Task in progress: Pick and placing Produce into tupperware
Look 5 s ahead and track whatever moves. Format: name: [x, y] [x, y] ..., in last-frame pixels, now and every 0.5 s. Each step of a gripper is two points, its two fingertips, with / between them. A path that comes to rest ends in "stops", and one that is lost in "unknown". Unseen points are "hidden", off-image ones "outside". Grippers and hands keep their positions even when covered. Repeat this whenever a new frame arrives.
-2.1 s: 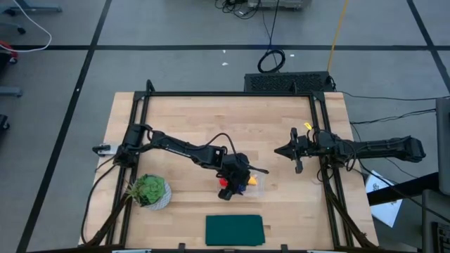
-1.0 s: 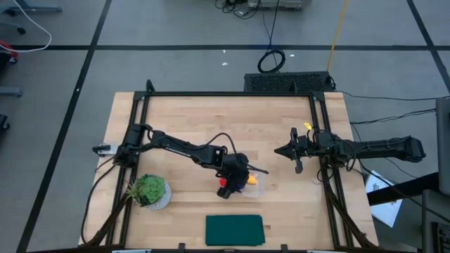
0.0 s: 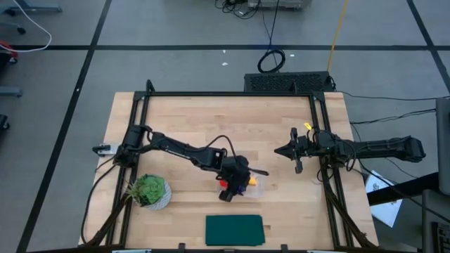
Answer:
yellow toy banana: [247, 180] [247, 180] [249, 179] [250, 180] [251, 183] [252, 186] [252, 187] [251, 189] stops
robot's left gripper: [248, 185]/[243, 195] [248, 183]/[243, 193] [247, 181]/[244, 191] [247, 183]/[243, 193] [246, 187]/[242, 196] [246, 187]/[242, 196] [247, 186]/[241, 198] [249, 184]/[242, 197] [249, 180]/[243, 193] [249, 180]/[244, 189] [247, 181]/[246, 181]

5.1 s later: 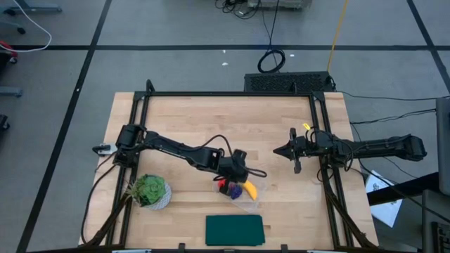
robot's left gripper: [246, 177]/[246, 177] [238, 158]/[238, 158] [222, 145]/[222, 145] [206, 139]/[206, 139] [178, 112]/[178, 112] [178, 136]/[178, 136] [178, 136]/[178, 136] [176, 145]/[176, 145] [177, 144]/[177, 144] [170, 139]/[170, 139] [170, 141]/[170, 141]
robot's right gripper: [274, 151]/[274, 151] [274, 150]/[274, 150] [274, 149]/[274, 149] [275, 148]/[275, 148] [275, 149]/[275, 149] [276, 147]/[276, 147] [278, 147]/[278, 147] [277, 143]/[277, 143] [277, 140]/[277, 140] [277, 137]/[277, 137] [282, 138]/[282, 138]

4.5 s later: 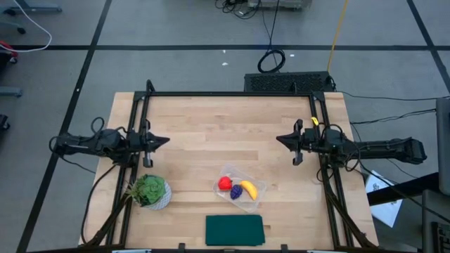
robot's left gripper: [170, 139]/[170, 139] [170, 141]/[170, 141] [170, 144]/[170, 144] [171, 151]/[171, 151] [172, 148]/[172, 148] [173, 146]/[173, 146] [173, 143]/[173, 143] [173, 146]/[173, 146] stops
robot's right gripper: [277, 137]/[277, 137] [282, 138]/[282, 138] [284, 145]/[284, 145] [285, 153]/[285, 153] [283, 148]/[283, 148] [281, 141]/[281, 141] [280, 137]/[280, 137] [280, 140]/[280, 140] stops

